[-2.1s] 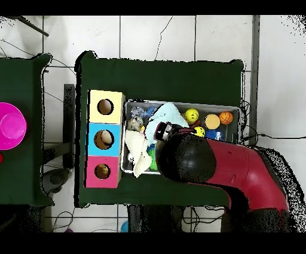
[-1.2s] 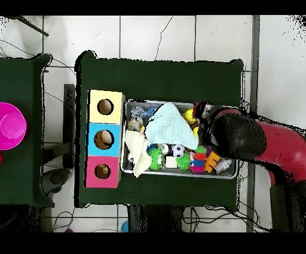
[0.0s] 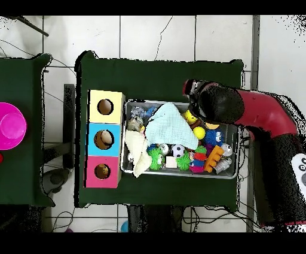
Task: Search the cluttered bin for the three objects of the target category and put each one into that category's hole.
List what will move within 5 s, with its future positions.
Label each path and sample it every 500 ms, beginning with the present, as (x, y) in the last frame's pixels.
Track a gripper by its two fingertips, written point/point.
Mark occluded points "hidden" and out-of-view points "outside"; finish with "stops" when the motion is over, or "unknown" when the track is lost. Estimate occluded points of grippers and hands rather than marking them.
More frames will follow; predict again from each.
gripper: (194, 84)/(204, 87) (180, 82)/(190, 84) (178, 86)/(187, 88) (176, 88)/(186, 89) (178, 84)/(189, 85) (181, 89)/(191, 91) (182, 102)/(191, 103) (185, 103)/(194, 105) (193, 107)/(202, 109) (193, 110)/(202, 112) (184, 114)/(193, 116)

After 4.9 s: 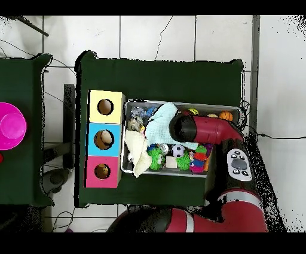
yellow smiley ball: (192, 115) (192, 115) (192, 115) (192, 115) (192, 115) (195, 115) (198, 116) stops
yellow smiley ball: hidden hidden hidden hidden hidden (209, 135) (215, 135) hidden hidden hidden hidden
blue spiky ball: hidden hidden hidden hidden (214, 138) (217, 137) (223, 135) stops
gripper: (185, 113)/(194, 115) (183, 120)/(192, 122) (183, 120)/(191, 122) (181, 121)/(189, 124) (180, 123)/(188, 125) (193, 125)/(193, 125) (206, 132)/(206, 132) (210, 133)/(210, 133) (195, 127)/(195, 127) (187, 126)/(187, 126) (184, 130)/(184, 130)

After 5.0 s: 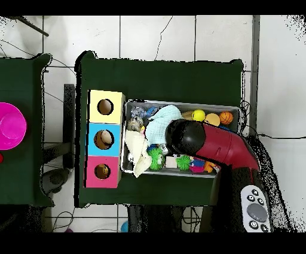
gripper: (184, 130)/(184, 130) (183, 127)/(183, 127) (179, 123)/(179, 123) (174, 124)/(174, 124) (169, 134)/(169, 134) (164, 142)/(164, 142) (155, 148)/(155, 148) (147, 149)/(147, 149) (136, 150)/(136, 150) (124, 151)/(124, 151) (117, 152)/(117, 152)

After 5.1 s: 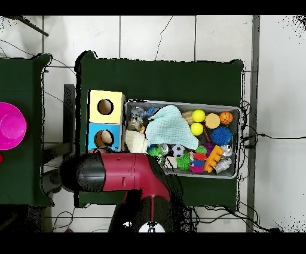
reddish-brown toy lobster: hidden hidden (100, 157) (101, 156) (104, 155) (107, 161) (109, 166) (108, 168) (104, 169) (102, 170) (101, 170)
gripper: (117, 153)/(117, 153) (110, 150)/(110, 150) (103, 151)/(103, 151) (101, 153)/(101, 153) (104, 149)/(104, 149) (106, 157)/(106, 157) (112, 163)/(112, 163) (109, 166)/(109, 166) (104, 170)/(104, 170) (101, 170)/(101, 170) (98, 170)/(98, 170)

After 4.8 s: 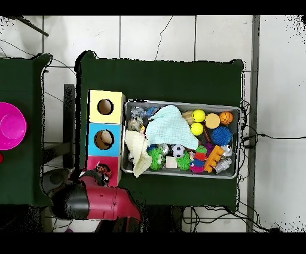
gripper: (100, 170)/(100, 170) (96, 170)/(96, 170) (96, 171)/(96, 171) (99, 169)/(103, 170) (97, 169)/(107, 171) (97, 169)/(107, 171) (90, 180)/(101, 182) (87, 189)/(97, 192) (95, 177)/(106, 180) (121, 154)/(132, 158) (153, 138)/(164, 143)

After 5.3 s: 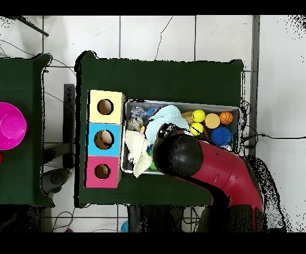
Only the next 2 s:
gripper: (179, 127)/(189, 132) (192, 119)/(202, 124) (195, 112)/(205, 117) (196, 108)/(206, 113) (196, 105)/(207, 110)

